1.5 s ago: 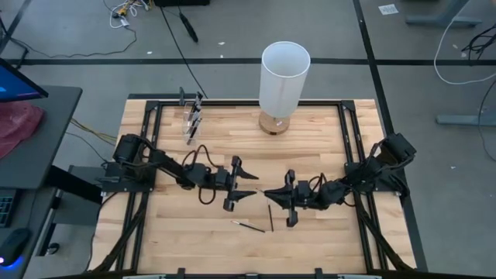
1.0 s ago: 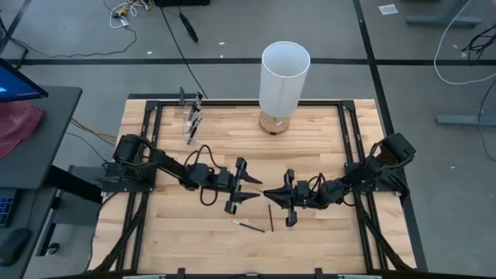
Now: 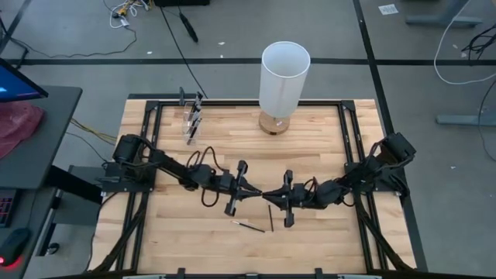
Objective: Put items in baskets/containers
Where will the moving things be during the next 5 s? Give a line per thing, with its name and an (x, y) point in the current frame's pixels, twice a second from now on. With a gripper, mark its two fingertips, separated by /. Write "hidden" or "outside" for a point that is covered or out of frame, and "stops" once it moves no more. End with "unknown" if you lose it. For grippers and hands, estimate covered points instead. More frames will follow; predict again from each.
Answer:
thin black makeup brush: (269, 196) hidden hidden hidden hidden hidden hidden hidden (195, 126) stops
robot's left gripper: (262, 192)/(261, 193) (236, 163)/(236, 164) (193, 116)/(193, 117) (195, 120)/(196, 121) (197, 122)/(197, 123) (197, 123)/(197, 124) (196, 123)/(199, 126) (195, 116)/(201, 122) (216, 152)/(218, 158) (222, 159)/(224, 165) (223, 158)/(225, 164)
robot's right gripper: (262, 195)/(262, 193) (267, 187)/(269, 179) (261, 181)/(264, 175) (260, 185)/(263, 178) (261, 189)/(263, 182) (261, 189)/(263, 182) (262, 191)/(264, 184) (262, 190)/(264, 184) (263, 205)/(266, 194) (268, 212)/(272, 203) (266, 206)/(267, 203)

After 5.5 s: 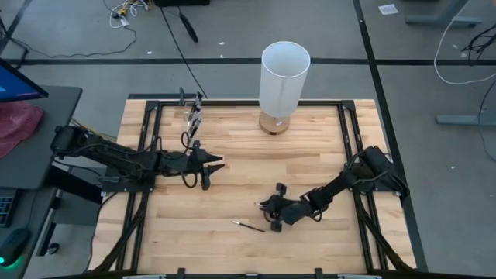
thin black makeup brush: (270, 208) (270, 208) (270, 207) (270, 206) (269, 197) (263, 190) (261, 191) (260, 192) (259, 194) (230, 159) hidden
robot's left gripper: (223, 158)/(225, 164) (223, 158)/(225, 164) (223, 158)/(225, 164) (223, 160)/(225, 166) (231, 178)/(232, 184) (249, 184)/(248, 193) (255, 184)/(253, 196) (254, 188)/(254, 192) (253, 192)/(253, 192) (231, 163)/(231, 164) (192, 112)/(192, 113)
robot's right gripper: (262, 207)/(263, 203) (265, 210)/(266, 204) (267, 208)/(268, 204) (268, 207)/(269, 206) (260, 192)/(260, 192) (256, 188)/(256, 187) (253, 189)/(254, 189) (253, 190)/(253, 189) (255, 194)/(256, 191) (269, 187)/(272, 179) (268, 180)/(271, 174)

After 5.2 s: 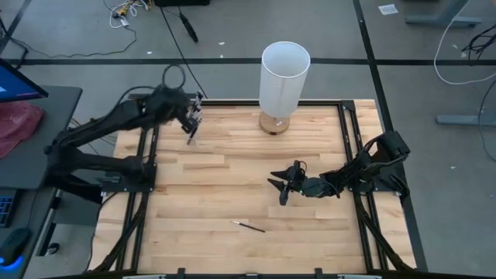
robot's left gripper: (188, 104)/(188, 105) (193, 106)/(193, 106) (189, 104)/(190, 105) (192, 96)/(192, 97) (194, 102)/(195, 103) (194, 100)/(196, 103) (190, 92)/(195, 97) (207, 138)/(209, 142) (215, 175)/(215, 178) (222, 181)/(223, 184) (223, 186)/(224, 189)
robot's right gripper: (267, 179)/(270, 174) (268, 183)/(270, 178) (268, 183)/(270, 177) (268, 183)/(270, 178) (268, 184)/(270, 179) (268, 185)/(271, 179) (268, 187)/(271, 181) (260, 198)/(262, 192) (248, 223)/(249, 211) (249, 230)/(250, 220) (250, 219)/(250, 216)

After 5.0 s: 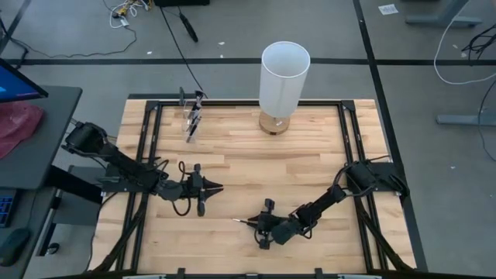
white-tipped black makeup brush: (250, 223) (250, 220) (252, 216) (260, 207) (257, 209) (254, 210) (250, 208) (236, 199) hidden hidden hidden
robot's left gripper: (223, 186)/(224, 189) (223, 186)/(224, 189) (223, 191)/(223, 194) (222, 201)/(222, 204) (244, 203)/(242, 214) (247, 202)/(246, 212) (247, 210)/(247, 211) (231, 186)/(231, 187) (187, 114)/(187, 115) (188, 102)/(189, 102) (192, 110)/(193, 111)
robot's right gripper: (249, 219)/(250, 215) (248, 216)/(249, 211) (250, 214)/(250, 214) (255, 206)/(255, 206) (252, 208)/(252, 208) (251, 211)/(251, 210) (251, 211)/(251, 211) (263, 203)/(264, 198) (263, 192)/(265, 187) (260, 198)/(262, 193) (260, 200)/(261, 194)

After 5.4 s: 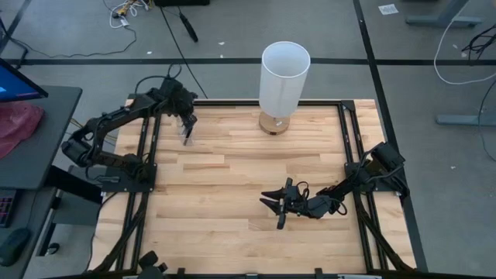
robot's left gripper: (191, 109)/(193, 112) (198, 107)/(201, 111) (207, 140)/(207, 141) (202, 149)/(202, 149) (193, 156)/(193, 156) stops
robot's right gripper: (260, 199)/(261, 194) (271, 197)/(271, 194) (293, 179)/(293, 179) (299, 176)/(299, 176) (306, 173)/(306, 173) (308, 165)/(308, 165) (307, 156)/(307, 156) (306, 160)/(306, 159) (311, 162)/(311, 161) stops

